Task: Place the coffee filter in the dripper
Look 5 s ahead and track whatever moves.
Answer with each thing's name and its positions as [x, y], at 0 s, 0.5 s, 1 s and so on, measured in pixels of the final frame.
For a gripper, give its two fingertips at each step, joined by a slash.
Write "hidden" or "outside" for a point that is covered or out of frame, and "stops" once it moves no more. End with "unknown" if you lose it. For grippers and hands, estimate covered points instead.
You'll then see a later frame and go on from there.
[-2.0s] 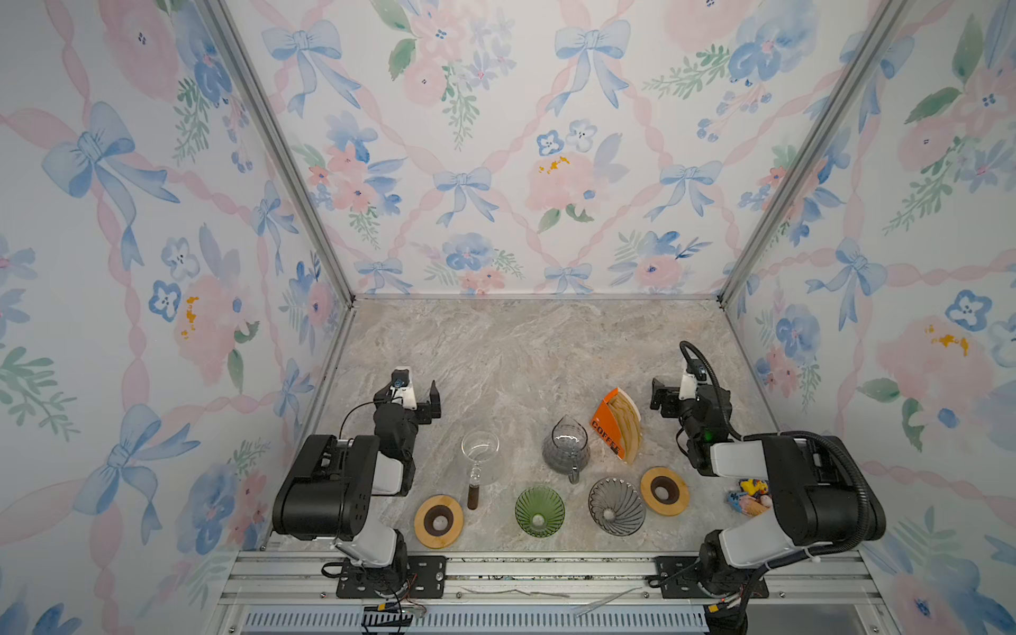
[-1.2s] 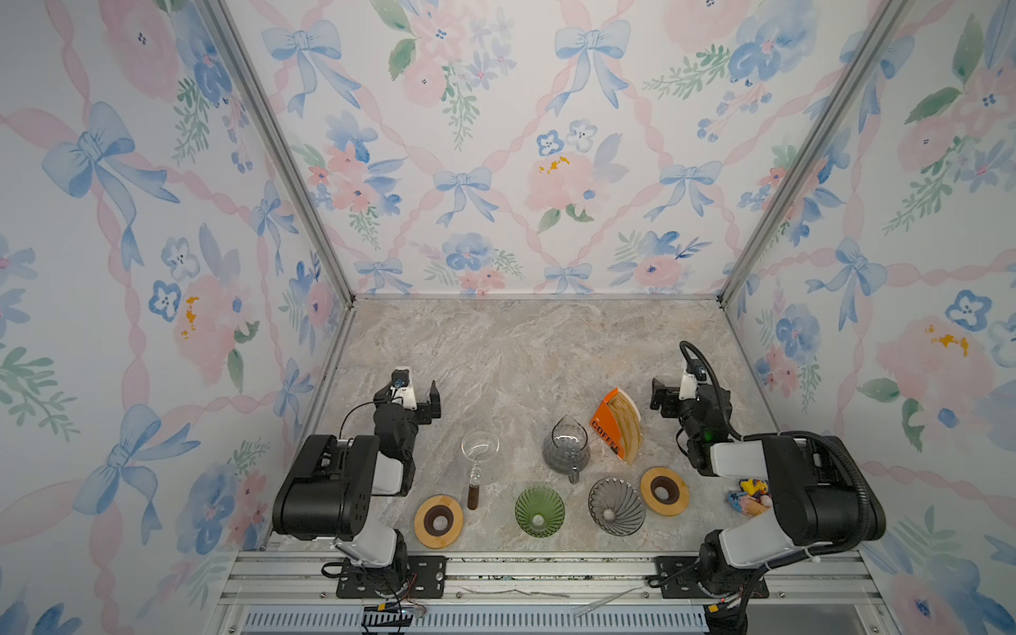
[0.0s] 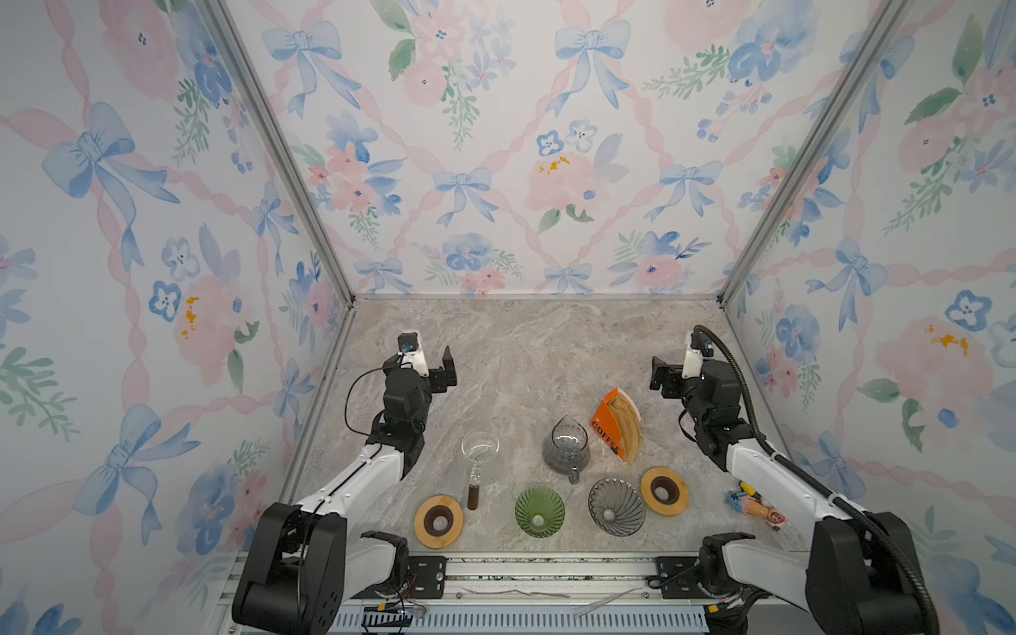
clear glass carafe with wooden handle: [481, 457] [481, 457] [481, 457] [481, 457] [481, 457] [481, 457] [482, 450] [484, 438] [485, 427] [485, 417] [486, 407]
robot's left gripper: [406, 351]/[449, 349] [446, 378]/[486, 379] [449, 410]/[480, 409] [451, 433]/[475, 432] [458, 440]/[477, 440] [463, 439]/[474, 440] [464, 438]/[469, 439] [465, 430]/[468, 430] [464, 409]/[466, 410] [467, 397]/[470, 397] [466, 394]/[475, 394]
robot's right gripper: [653, 359]/[693, 360] [608, 390]/[647, 386] [589, 413]/[626, 410] [587, 417]/[623, 414] [590, 415]/[626, 412] [592, 418]/[628, 416] stops

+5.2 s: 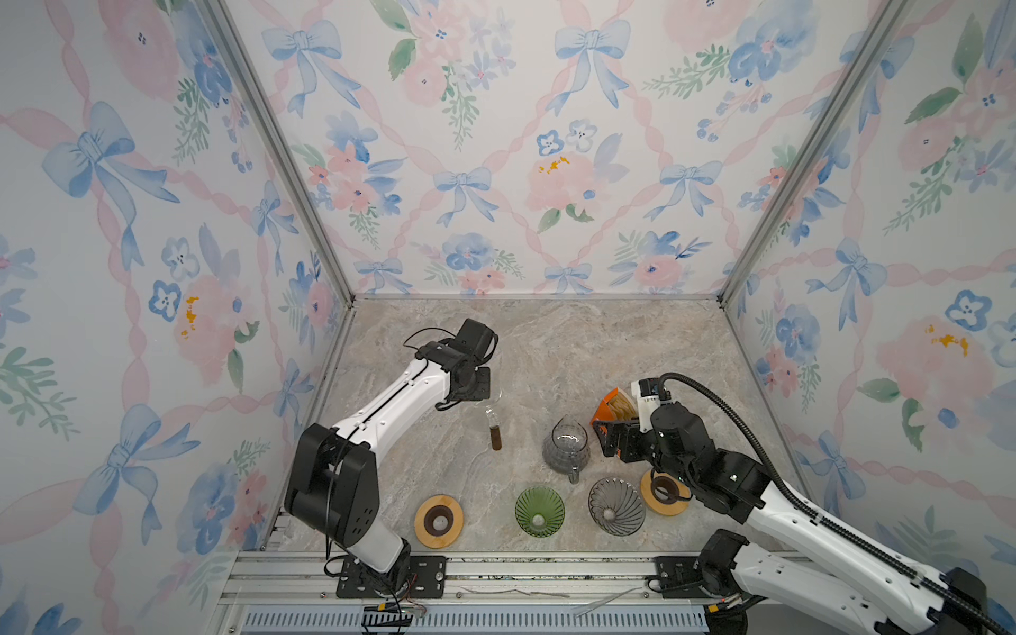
wooden ring holder: [438, 521] [438, 521] [438, 521] [438, 521] [438, 521] [438, 521] [438, 521] [437, 518] [435, 509] [434, 502] [438, 499]
robot's left gripper: [465, 391]/[477, 391] [443, 429]/[461, 427] [441, 486]/[466, 482] [440, 517]/[470, 510] [443, 519]/[472, 512] [443, 521]/[471, 515] [444, 522]/[467, 516] [446, 519]/[463, 515] [445, 508]/[460, 505] stops
robot's right gripper: [594, 424]/[631, 421] [575, 431]/[609, 422] [563, 436]/[596, 423] [564, 435]/[596, 423] [564, 437]/[596, 425] [565, 437]/[598, 425] [566, 437]/[599, 424] [568, 435]/[601, 423] [570, 436]/[603, 424] stops

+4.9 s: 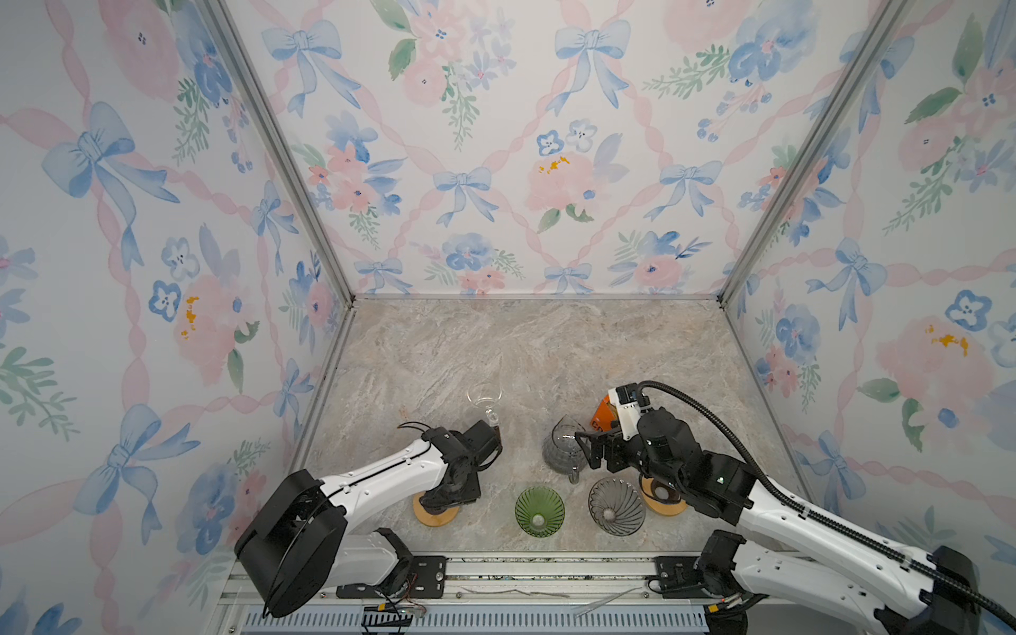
wooden ring holder: [437, 502] [443, 489] [441, 440] [456, 405] [471, 389] [481, 384] stops
robot's left gripper: [444, 502]/[463, 498] [454, 488]/[468, 485] [453, 438]/[467, 436] [468, 403]/[482, 404] [486, 380]/[500, 382] [492, 385]/[505, 387] [493, 389]/[507, 392] [489, 393]/[507, 396] [492, 383]/[512, 386] [470, 386]/[494, 383] [456, 383]/[480, 376]
robot's right gripper: [576, 436]/[610, 424] [578, 435]/[612, 424] [581, 437]/[616, 425] [582, 437]/[616, 426] [579, 437]/[614, 426] [580, 438]/[615, 427] [581, 439]/[616, 427] [583, 438]/[618, 427] [580, 432]/[615, 423] [551, 413]/[586, 410] [518, 397]/[540, 399]

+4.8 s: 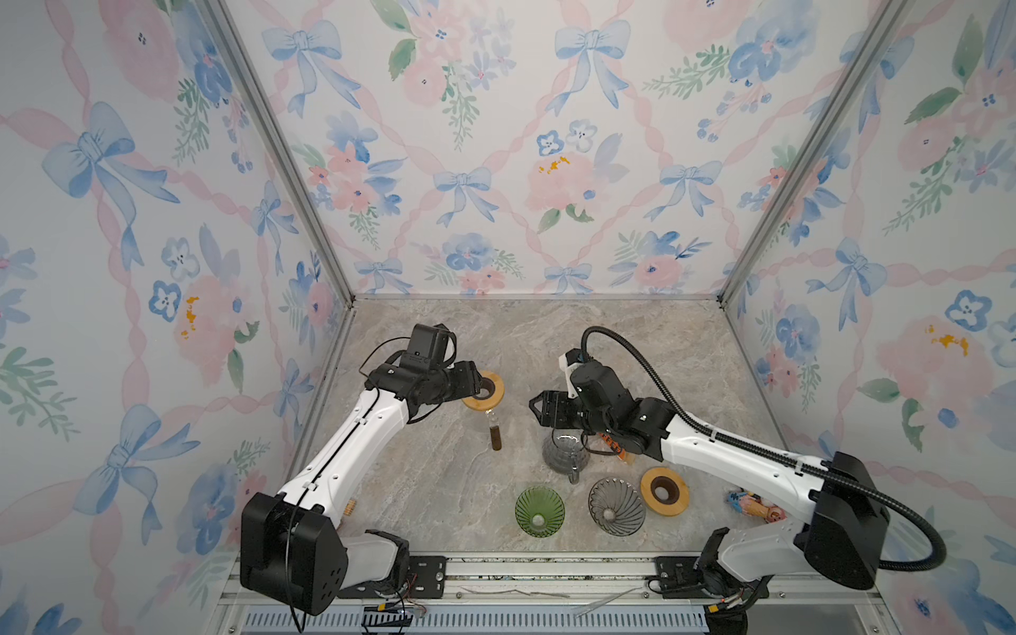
robot's left gripper: [457, 387]/[482, 380] [454, 384]/[479, 376] [455, 389]/[480, 382] [458, 393]/[482, 386] [461, 394]/[485, 387] [461, 394]/[485, 387] [453, 393]/[487, 389] [465, 399]/[500, 408] [463, 408]/[495, 424] stops
robot's right gripper: [530, 404]/[555, 405] [506, 393]/[526, 396] [498, 394]/[514, 396] [494, 390]/[509, 392] [496, 387]/[509, 390] [496, 388]/[508, 390] [513, 392]/[526, 394] [527, 405]/[542, 404] [542, 448]/[556, 445] [547, 477]/[561, 475] [544, 499]/[559, 496]

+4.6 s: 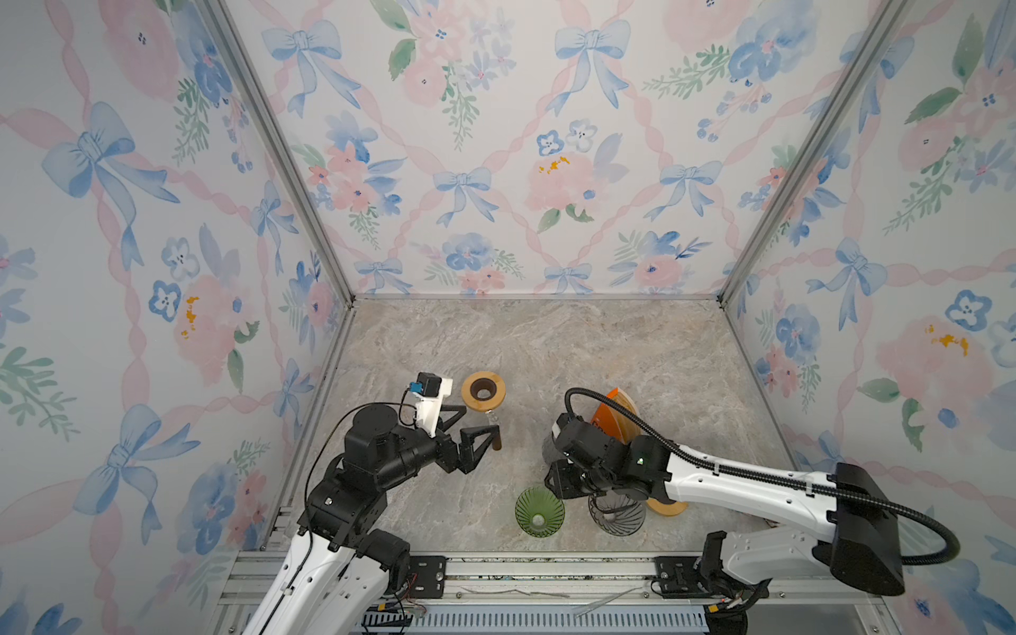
green ribbed glass dripper: [540, 511] [540, 511] [540, 511] [537, 511] [525, 506] [518, 464] [499, 409] [488, 387] stops
robot's left gripper: [467, 410]/[498, 428] [467, 410]/[498, 429] [468, 410]/[498, 429] [467, 410]/[498, 429] [464, 409]/[496, 428] [459, 406]/[492, 426] [450, 403]/[485, 421] stops
robot's right gripper: [545, 484]/[560, 481] [545, 501]/[560, 498] [545, 512]/[555, 509] [542, 511]/[548, 509] [535, 504]/[539, 503] [524, 463]/[529, 462] [515, 404]/[520, 403] [498, 371]/[502, 371] stops

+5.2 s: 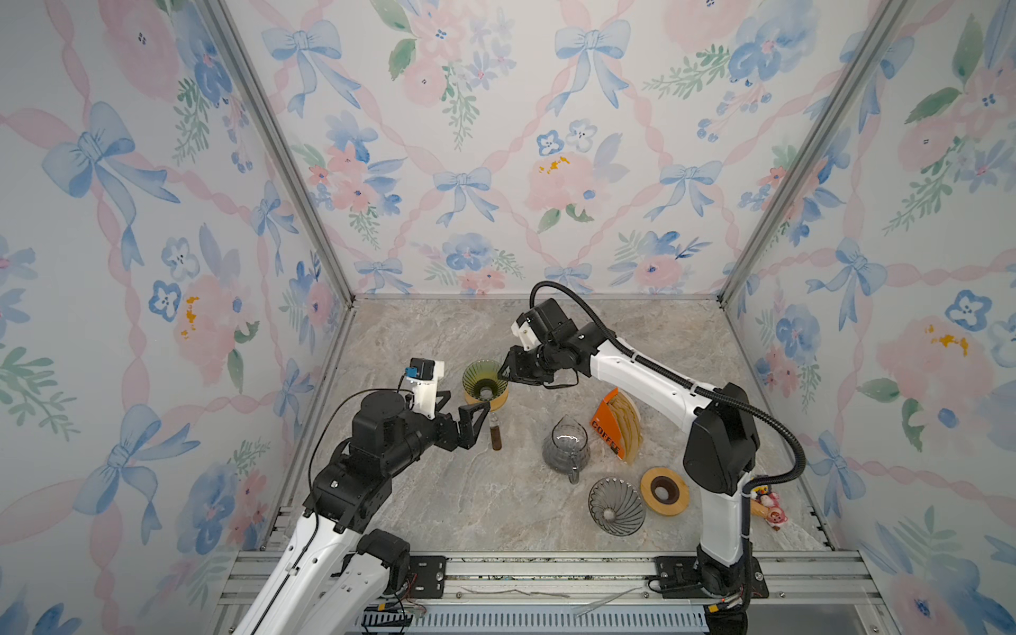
robot's left gripper: [451, 395]/[489, 405] [455, 377]/[481, 377] [450, 384]/[474, 382] [450, 379]/[469, 376] [449, 377]/[467, 374] [448, 377]/[467, 373] [449, 371]/[469, 368] [449, 378]/[470, 375] stops

